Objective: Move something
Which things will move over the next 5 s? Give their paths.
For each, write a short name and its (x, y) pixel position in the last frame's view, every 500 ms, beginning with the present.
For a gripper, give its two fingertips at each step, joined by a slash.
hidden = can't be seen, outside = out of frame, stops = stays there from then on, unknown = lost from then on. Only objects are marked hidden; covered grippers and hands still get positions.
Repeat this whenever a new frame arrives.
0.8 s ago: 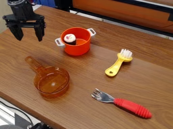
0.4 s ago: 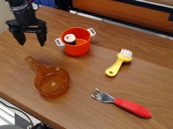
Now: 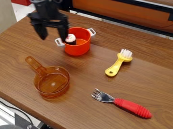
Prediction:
yellow scrub brush: (120, 62) (120, 62) (120, 62) (119, 62) (118, 62) (103, 46) (79, 37) (67, 31) (70, 32) (76, 35) (77, 37)
black robot gripper: (44, 40)/(64, 41) (91, 45)/(113, 47) (109, 58)/(130, 64) (113, 61)/(130, 65) (113, 61)/(130, 66) (98, 46)/(116, 48) (76, 37)/(94, 39) (62, 33)/(80, 34) (65, 33)/(83, 35) (69, 34)/(88, 36) (69, 34)/(88, 36)

